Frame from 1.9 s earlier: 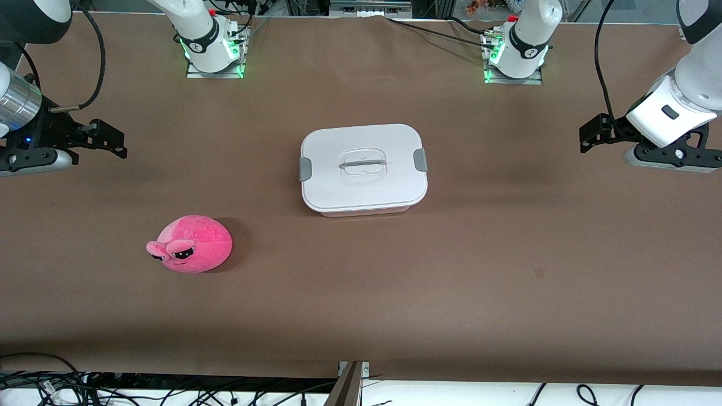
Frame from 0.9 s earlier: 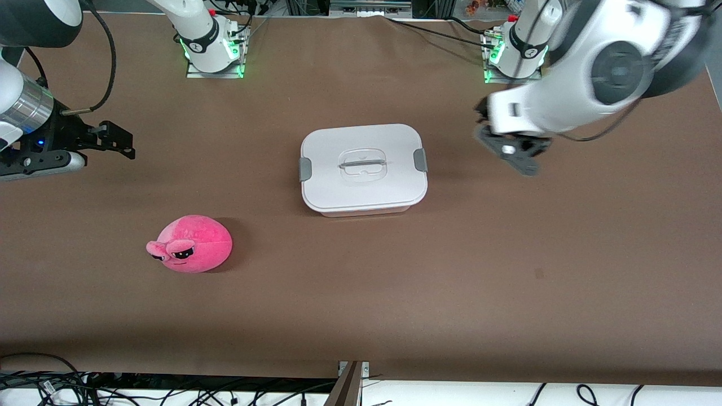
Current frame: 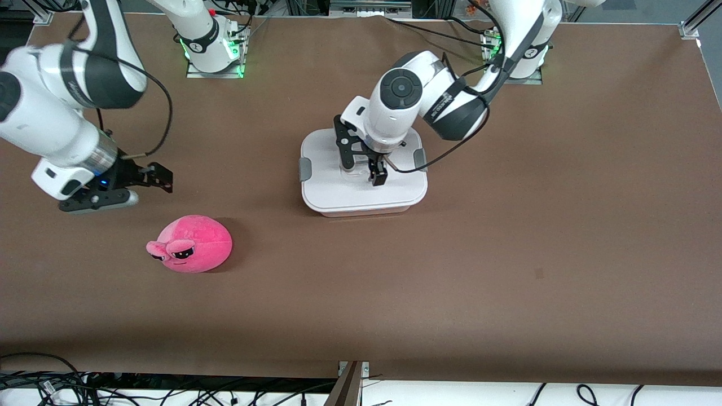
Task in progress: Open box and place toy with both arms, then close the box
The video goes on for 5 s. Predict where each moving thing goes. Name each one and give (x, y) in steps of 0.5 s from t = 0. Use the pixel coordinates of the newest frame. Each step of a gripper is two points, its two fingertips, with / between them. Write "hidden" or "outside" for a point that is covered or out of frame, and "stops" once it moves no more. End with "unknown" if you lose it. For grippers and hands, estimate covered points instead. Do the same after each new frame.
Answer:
white box lid: (363, 167) (363, 167) (366, 164) (402, 150) (511, 150) (585, 169) (601, 174) stops
pink plush toy: (192, 244) (192, 244) (192, 244) (196, 244) (209, 236) (250, 216) (303, 192) (330, 173) (335, 176) (342, 179) (362, 182)
robot's left gripper: (366, 147)/(373, 179) (361, 160)/(364, 175) (363, 161)/(364, 164) (397, 137)/(398, 140) (518, 146)/(518, 149) (591, 165)/(591, 168) (607, 170)/(607, 174) (600, 171)/(599, 174) stops
robot's right gripper: (131, 196)/(169, 190) (157, 222)/(192, 217) (173, 236)/(199, 233) (183, 234)/(188, 233) (193, 230)/(196, 229) (237, 206)/(239, 203) (301, 174)/(301, 171) (324, 159)/(324, 156) (330, 163)/(330, 160) (340, 171)/(340, 167) (376, 194)/(378, 174)

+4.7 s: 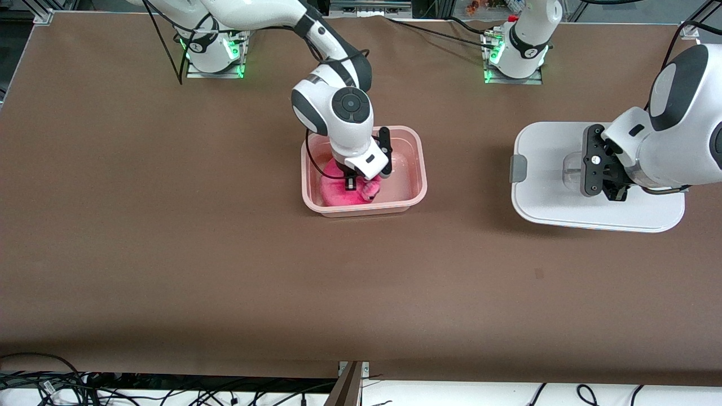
white box lid: (598, 176) (598, 176) (596, 176) (507, 174) (416, 173) (376, 171) (359, 169) stops
pink plush toy: (350, 183) (371, 182) (375, 180) hidden hidden hidden hidden hidden hidden hidden hidden
robot's left gripper: (599, 171)/(599, 174) (599, 171)/(599, 174) (598, 171)/(598, 174) (530, 166)/(529, 169) (420, 167)/(420, 170) (360, 165)/(360, 168) stops
robot's right gripper: (350, 184)/(350, 176) (383, 197)/(388, 170) (320, 211)/(338, 179) (193, 216)/(225, 186) (96, 179)/(139, 161) (78, 149)/(123, 143) (82, 146)/(125, 140) stops

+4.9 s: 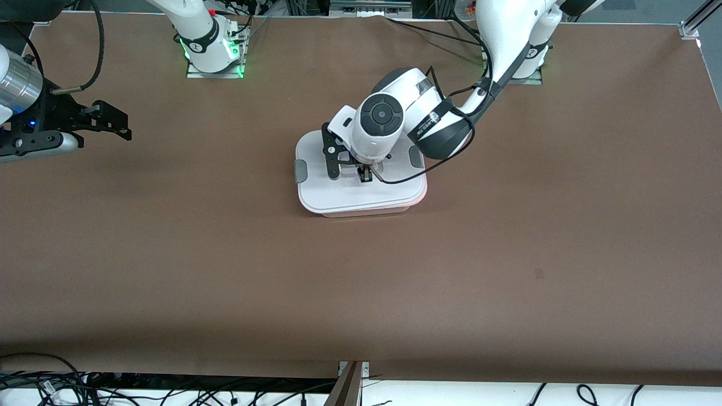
robot's left gripper: (359, 162)/(360, 165) (360, 163)/(360, 165) (365, 167)/(365, 169) (364, 163)/(364, 165) (365, 163)/(366, 165) (366, 162)/(366, 164) (371, 154)/(373, 169) (380, 126)/(395, 158) (492, 138)/(532, 163) (587, 163)/(639, 176) (607, 144)/(657, 147)

